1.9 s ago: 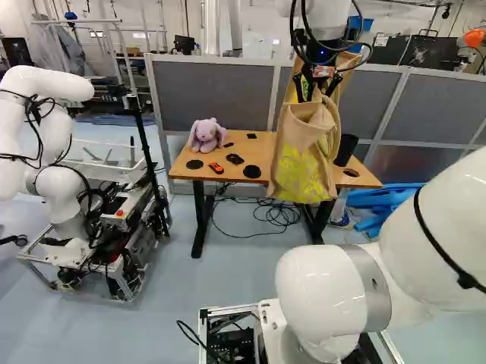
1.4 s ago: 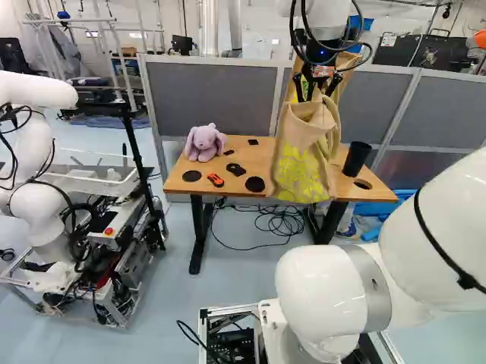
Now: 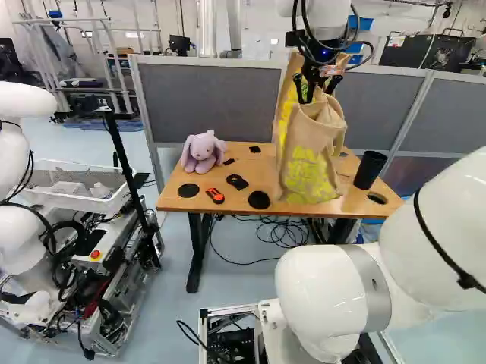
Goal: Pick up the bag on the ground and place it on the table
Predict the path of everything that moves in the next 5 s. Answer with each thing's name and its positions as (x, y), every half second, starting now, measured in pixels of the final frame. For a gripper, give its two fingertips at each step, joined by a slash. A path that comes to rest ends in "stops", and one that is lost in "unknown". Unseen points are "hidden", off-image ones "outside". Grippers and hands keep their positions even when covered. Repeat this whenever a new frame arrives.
burlap tote bag with lemon print: (311, 132) (317, 132) (322, 132) (326, 132) (327, 130) (327, 131) (330, 140) (331, 151) (328, 155) (323, 155) (320, 156)
robot's right gripper: (307, 125)/(309, 125) (307, 125)/(308, 125) (307, 125)/(308, 124) (307, 124)/(308, 124) (306, 124)/(307, 124) (307, 125)/(307, 125) (311, 135)/(312, 134) (315, 142)/(315, 142) (313, 147)/(313, 146) (306, 146)/(307, 146) (305, 146)/(307, 145)

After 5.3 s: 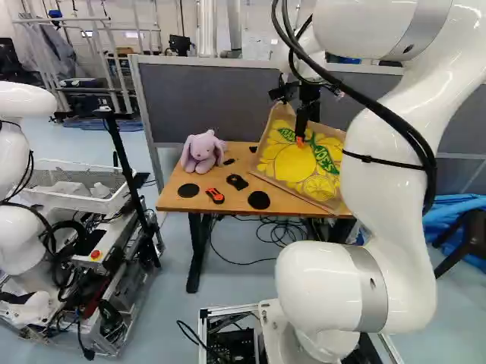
burlap tote bag with lemon print: (319, 159) (319, 159) (319, 159) (319, 159) (319, 159) (317, 158) (310, 150) (302, 141) (294, 132) (288, 126) (285, 123)
robot's right gripper: (301, 148)/(310, 141) (298, 143)/(315, 131) (300, 135)/(318, 122) (302, 126)/(320, 112) (304, 117)/(323, 103) stops

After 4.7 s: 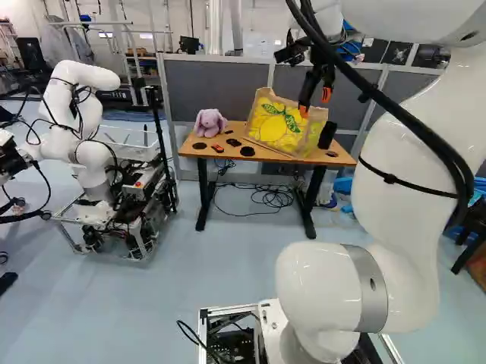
robot's right gripper: (304, 117)/(323, 103) (304, 118)/(323, 103) (301, 120)/(320, 105) (294, 124)/(315, 109) (285, 130)/(308, 115) (275, 137)/(299, 123) (265, 145)/(291, 132) (257, 151)/(286, 142) (253, 156)/(284, 150) (252, 159)/(284, 156) (251, 162)/(284, 160)

